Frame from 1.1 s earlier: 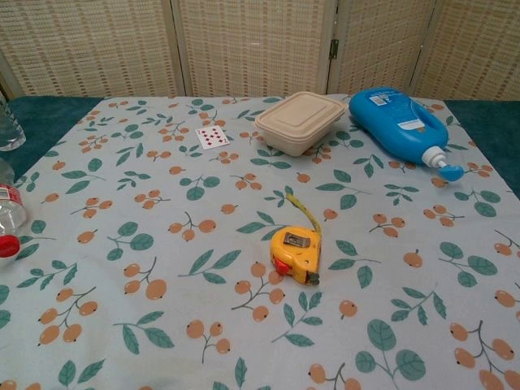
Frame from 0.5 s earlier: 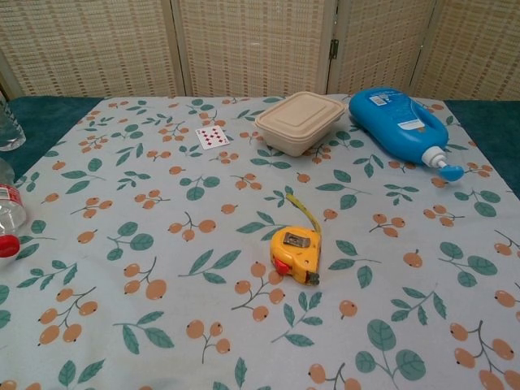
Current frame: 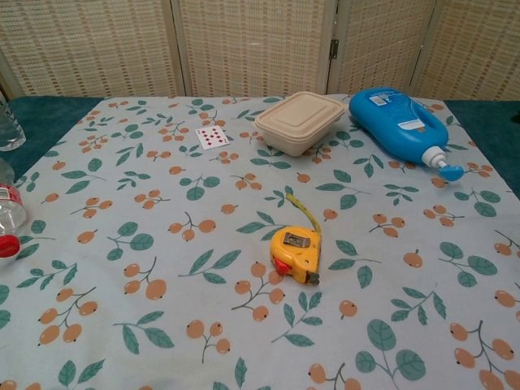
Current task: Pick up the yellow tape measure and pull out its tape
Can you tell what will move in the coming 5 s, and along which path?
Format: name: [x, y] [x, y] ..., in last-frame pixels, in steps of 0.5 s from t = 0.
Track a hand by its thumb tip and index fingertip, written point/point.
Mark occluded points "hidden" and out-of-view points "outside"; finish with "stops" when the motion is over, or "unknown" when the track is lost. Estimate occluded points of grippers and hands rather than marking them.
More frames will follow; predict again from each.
yellow tape measure: [296, 253] [296, 253] [296, 253] [291, 249] [282, 240] [281, 238] [277, 233] [274, 211] [258, 165] [226, 151] [212, 154]
left robot hand: outside outside outside outside outside outside outside outside [65, 155]/[95, 46] [182, 152]/[213, 52] [203, 157]/[231, 61]
right robot hand: outside [435, 247]/[379, 171] [372, 262]/[313, 194] [309, 269]/[253, 206] [277, 261]/[228, 202] [297, 253]/[250, 206] [290, 251]/[255, 214] [284, 229]/[256, 191] [262, 186]/[249, 141] [225, 172]/[225, 125] [209, 176]/[211, 128]

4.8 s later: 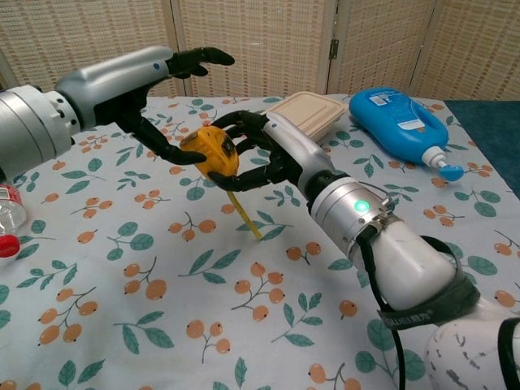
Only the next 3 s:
yellow tape measure: [211, 153] [213, 158] [215, 160] [215, 159] [217, 158] [234, 150] [307, 150]
left robot hand: [204, 158]/[233, 61] [201, 157]/[228, 62] [196, 152]/[222, 69] [190, 131]/[218, 89] [185, 124]/[197, 117] [153, 90]/[161, 89] [71, 57]/[79, 50]
right robot hand: [209, 175]/[211, 127] [209, 180]/[211, 132] [211, 182]/[213, 135] [213, 181]/[216, 135] [215, 179]/[219, 134] [236, 172]/[236, 128] [314, 171]/[305, 127]

